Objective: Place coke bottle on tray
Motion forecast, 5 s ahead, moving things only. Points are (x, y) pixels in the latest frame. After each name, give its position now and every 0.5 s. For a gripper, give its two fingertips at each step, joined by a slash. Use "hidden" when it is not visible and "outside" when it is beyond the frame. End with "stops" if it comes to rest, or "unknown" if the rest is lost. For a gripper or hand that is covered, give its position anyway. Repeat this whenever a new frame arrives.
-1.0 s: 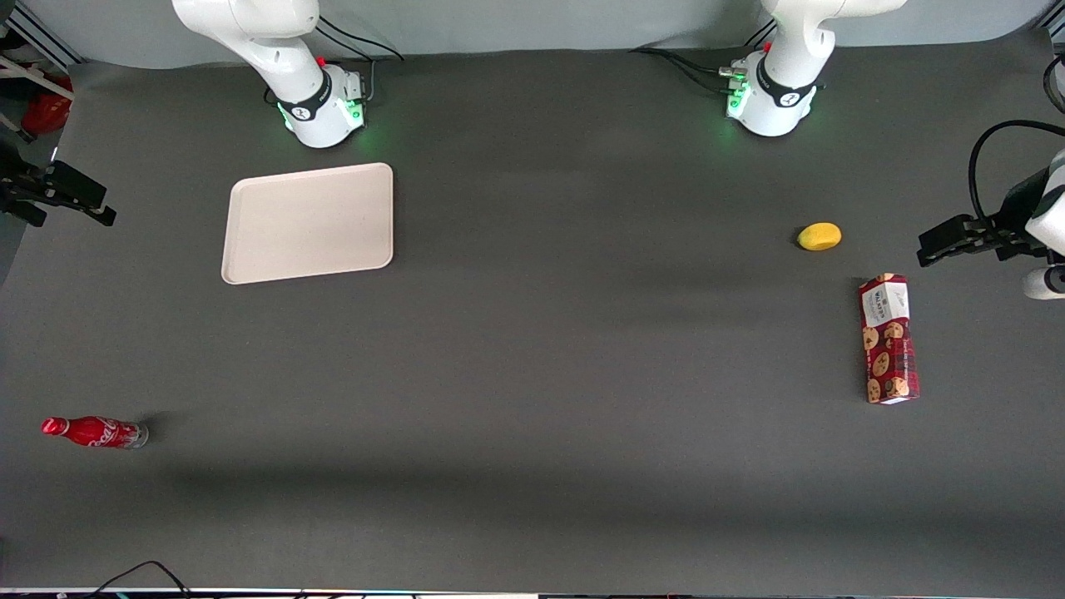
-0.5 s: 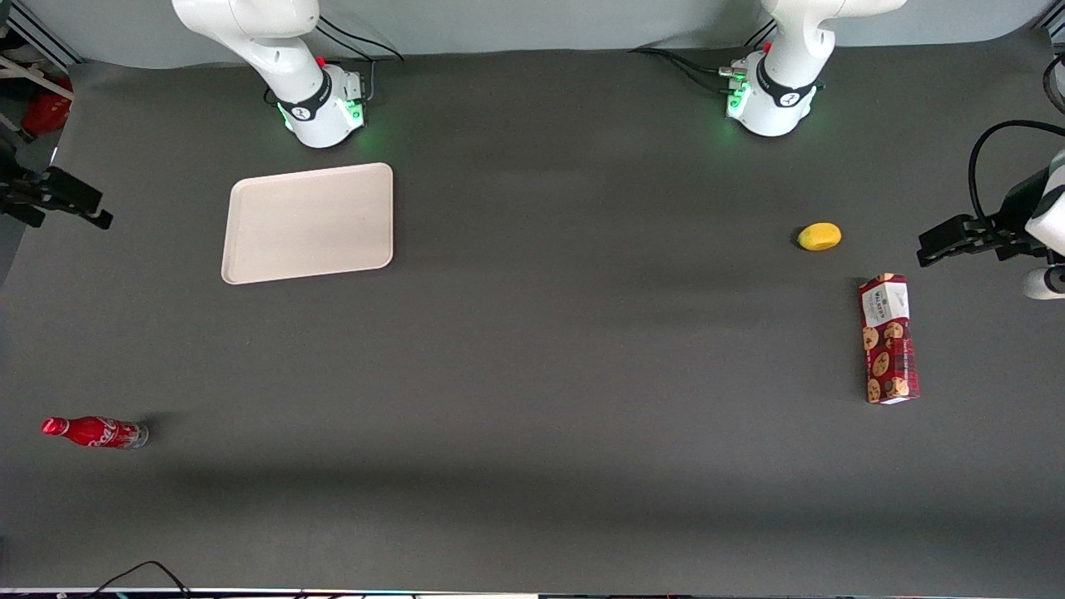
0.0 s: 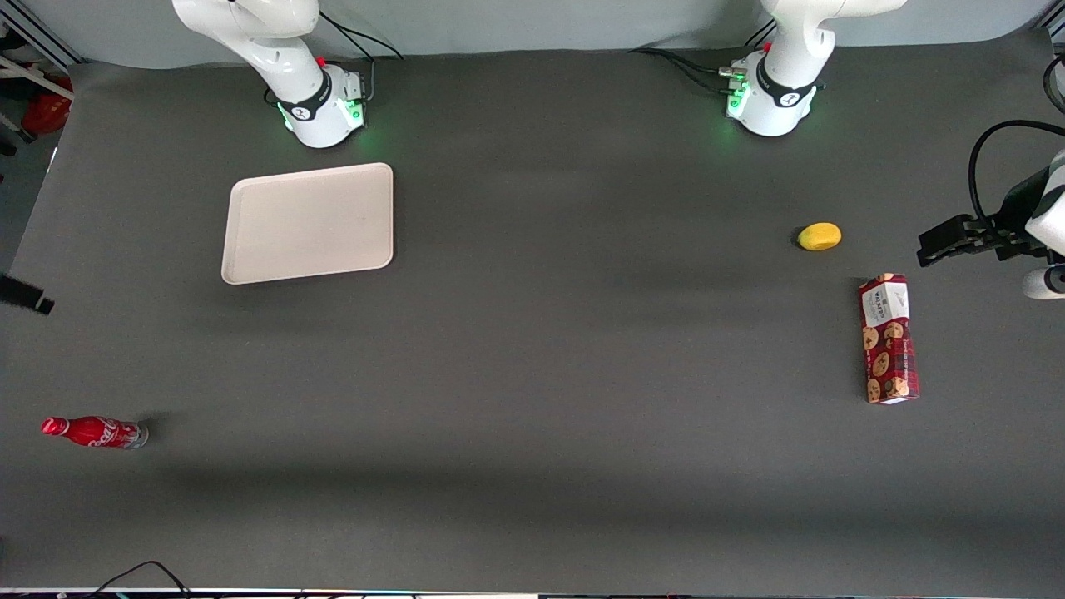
red coke bottle: (98, 433) (98, 433) (98, 433) (98, 433) (99, 432) (100, 430) (96, 419) (71, 377) (45, 334) (119, 298) (192, 261)
gripper: outside/(49, 309) outside/(31, 397) (25, 433)/(72, 442) (41, 436)/(84, 446) (54, 432)/(94, 442) (69, 427)/(92, 433) (64, 422)/(84, 426) outside/(10, 402) outside/(17, 329) (102, 266)/(124, 270) (180, 241)/(201, 245)

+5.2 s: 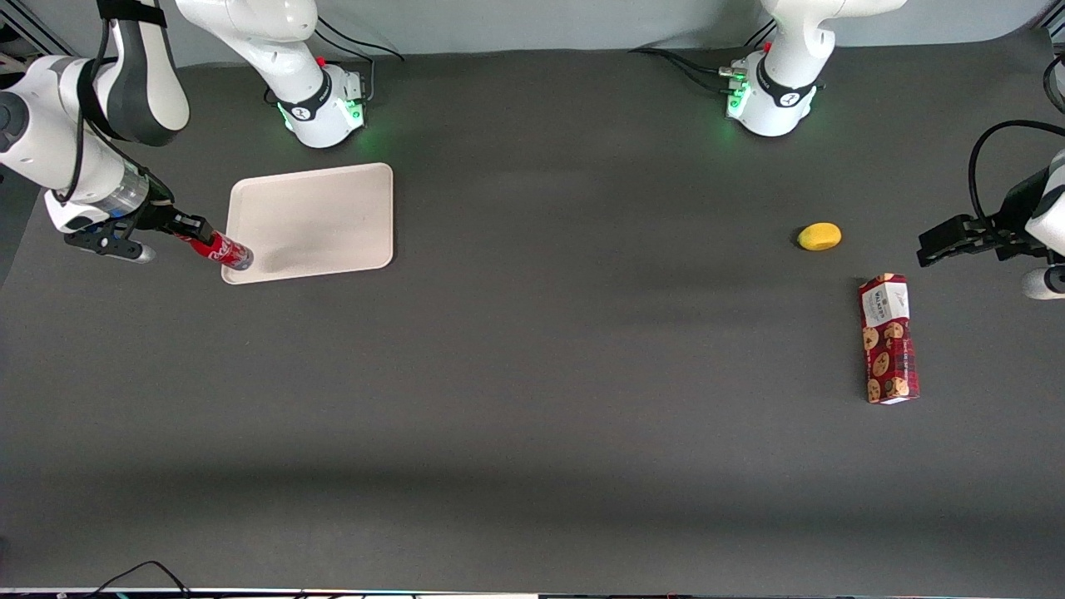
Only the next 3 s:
red coke bottle: (218, 248) (228, 235) stops
gripper: (191, 237)/(210, 241) (203, 226)/(222, 231) (211, 232)/(230, 236) (204, 233)/(234, 240) (179, 240)/(221, 250) (87, 256)/(141, 267) (35, 245)/(98, 251)

